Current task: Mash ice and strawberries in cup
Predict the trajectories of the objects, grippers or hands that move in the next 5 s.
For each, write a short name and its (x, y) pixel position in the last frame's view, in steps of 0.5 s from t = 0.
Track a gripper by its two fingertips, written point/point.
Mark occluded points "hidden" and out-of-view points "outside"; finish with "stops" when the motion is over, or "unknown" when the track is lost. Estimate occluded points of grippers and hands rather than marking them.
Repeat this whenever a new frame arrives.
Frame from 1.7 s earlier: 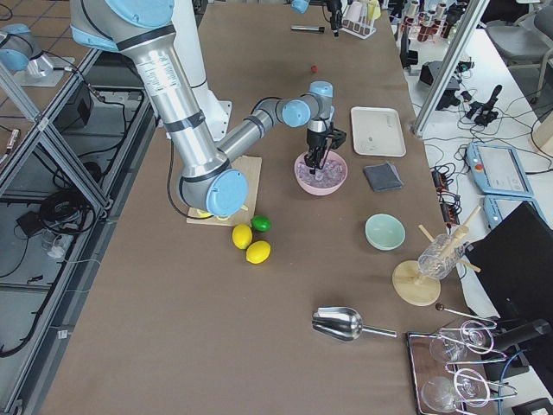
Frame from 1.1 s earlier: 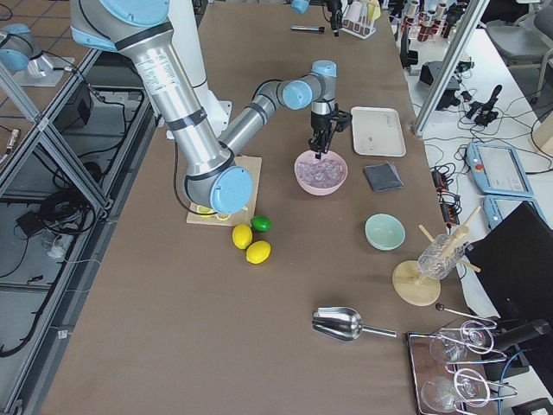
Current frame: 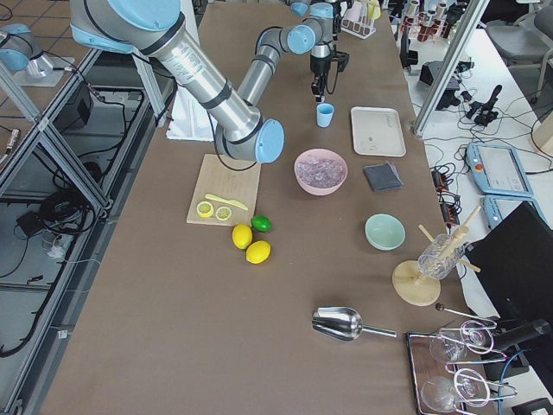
robot's left gripper: (337, 34)/(334, 41) (336, 34)/(333, 42) (336, 34)/(333, 42) (336, 34)/(333, 42) (336, 34)/(333, 42) (335, 34)/(332, 41) (335, 34)/(333, 42) (332, 41)/(330, 48) (325, 51)/(322, 58) (319, 56)/(315, 64) (318, 56)/(314, 64)
robot's right gripper: (322, 96)/(320, 99) (330, 93)/(329, 96) (329, 98)/(329, 102) (326, 103)/(326, 107) (323, 105)/(323, 109) (323, 105)/(322, 109) (328, 100)/(327, 110) (342, 117)/(342, 130) (341, 143)/(343, 159) (331, 176)/(336, 195) (324, 212)/(331, 233)

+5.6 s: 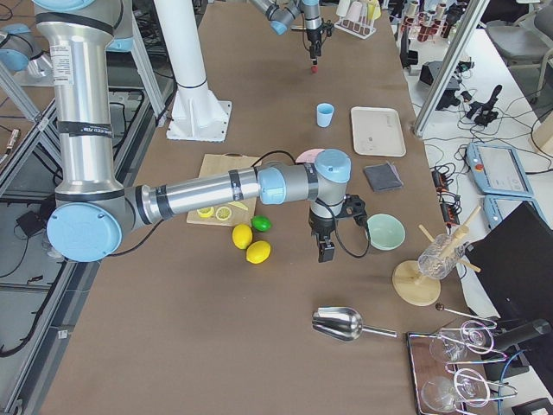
red strawberry: (314, 68) (314, 68) (314, 68) (314, 68) (315, 68) (315, 68) (320, 70) (325, 78) (331, 92) (330, 100) (327, 105)
robot's left gripper: (318, 57)/(314, 65) (316, 63)/(312, 70) (314, 66)/(310, 73) (314, 68)/(310, 74) (313, 70)/(312, 73) (317, 67)/(315, 70) (323, 66)/(322, 69) (322, 82)/(320, 85) (330, 94)/(329, 97) (330, 102)/(329, 105) (326, 106)/(325, 109)
robot's right gripper: (315, 237)/(322, 261) (316, 244)/(323, 269) stops

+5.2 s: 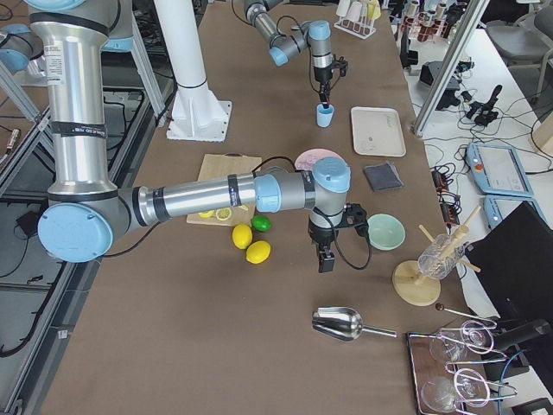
robot's left gripper: (326, 106)/(325, 109) (326, 106)/(324, 109) (326, 100)/(323, 109) (330, 76)/(328, 84) (340, 41)/(341, 48) (340, 11)/(343, 19) (322, 5)/(323, 13) (303, 6)/(303, 14) (299, 10)/(300, 17) (298, 15)/(298, 23) (297, 18)/(297, 27)
robot's right gripper: (316, 245)/(322, 270) (316, 245)/(323, 271) (317, 244)/(324, 269) (318, 243)/(326, 268) (320, 242)/(328, 267) (325, 240)/(332, 265) (329, 240)/(337, 265) (330, 236)/(338, 261) (330, 234)/(337, 258) stops

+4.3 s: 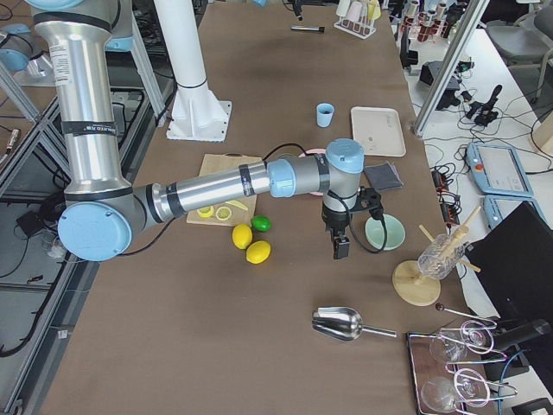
steel muddler with black tip: (308, 29) (308, 29) (308, 29) (308, 29) (308, 29) (308, 28) (308, 28) (313, 29) (319, 30) (335, 27) (341, 30)
robot's left gripper: (299, 13)/(299, 21) (297, 17)/(297, 25) (297, 20)/(296, 28) (296, 24)/(296, 31) (296, 26)/(296, 31) (295, 26)/(295, 31) (296, 27)/(296, 30) (296, 29)/(296, 31) (306, 27)/(306, 29) (323, 21)/(323, 23) (334, 20)/(335, 22)

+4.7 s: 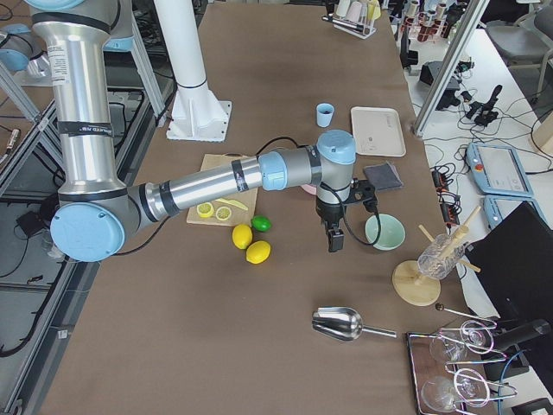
steel muddler with black tip: (342, 25) (340, 34) (338, 44) (335, 50) (330, 55) (325, 56) (320, 58) (315, 59) (314, 65) (313, 71) (314, 72)
robot's left gripper: (330, 20)/(330, 22) (332, 22)/(333, 24) (325, 38)/(328, 40) (321, 45)/(325, 46) (318, 48)/(323, 49) (317, 52)/(321, 52) (314, 48)/(319, 48) (305, 50)/(310, 52) (300, 61)/(305, 63) (306, 58)/(311, 59) (310, 51)/(315, 52)
robot's right gripper: (325, 226)/(333, 250) (328, 223)/(335, 248) (332, 220)/(340, 244) (335, 218)/(342, 243) (337, 216)/(344, 240) (337, 214)/(344, 238) (338, 209)/(344, 233) (336, 206)/(339, 231) (328, 217)/(329, 242) (327, 215)/(328, 240) (323, 215)/(324, 241)

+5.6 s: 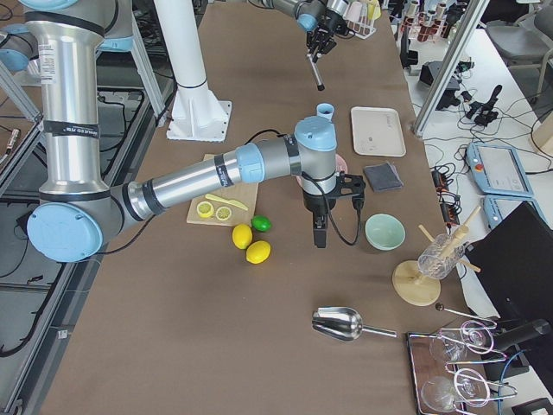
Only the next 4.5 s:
steel muddler with black tip: (315, 73) (319, 78) (321, 85) (319, 92) (322, 91) (325, 89) (321, 96) (323, 94) (336, 75) (349, 56)
robot's left gripper: (307, 61)/(312, 63) (311, 68)/(316, 71) (312, 74)/(317, 77) (310, 84)/(314, 86) (313, 83)/(318, 85) (316, 81)/(321, 83) (310, 89)/(315, 91) (311, 86)/(316, 89) (324, 63)/(329, 65) (341, 45)/(346, 45)
robot's right gripper: (323, 220)/(322, 246) (320, 224)/(319, 250) (318, 226)/(317, 252) (316, 228)/(314, 254) (313, 229)/(311, 255) (313, 230)/(310, 256) (313, 228)/(310, 254) (313, 229)/(310, 255) (312, 227)/(310, 253) (311, 224)/(309, 250)

